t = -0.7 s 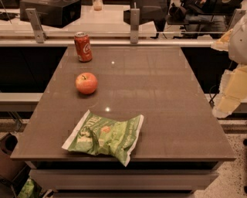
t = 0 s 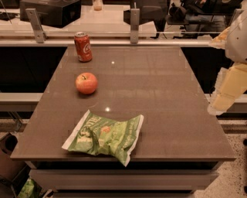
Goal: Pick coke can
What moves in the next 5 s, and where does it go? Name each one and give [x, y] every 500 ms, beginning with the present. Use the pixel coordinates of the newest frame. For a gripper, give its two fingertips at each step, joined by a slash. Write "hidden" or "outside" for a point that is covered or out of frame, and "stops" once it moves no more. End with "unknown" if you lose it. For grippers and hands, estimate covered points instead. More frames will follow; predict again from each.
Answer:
robot gripper: [213, 111]/[210, 44] [191, 105]/[200, 43] [170, 99]/[190, 42] [149, 92]/[177, 40] [134, 85]/[162, 38] [124, 81]/[153, 38] [121, 79]/[150, 38] [116, 75]/[145, 38] [111, 70]/[141, 36] [105, 64]/[134, 33] [95, 60]/[123, 32]

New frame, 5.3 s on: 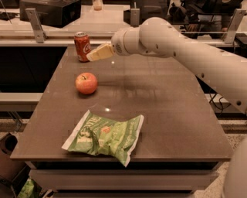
robot gripper: [89, 57]/[117, 31] [84, 53]/[110, 30] [79, 50]/[104, 29] [77, 51]/[100, 31] [73, 51]/[96, 32] [72, 51]/[94, 32] [72, 49]/[90, 33] [75, 45]/[82, 38] [75, 44]/[80, 39] stops

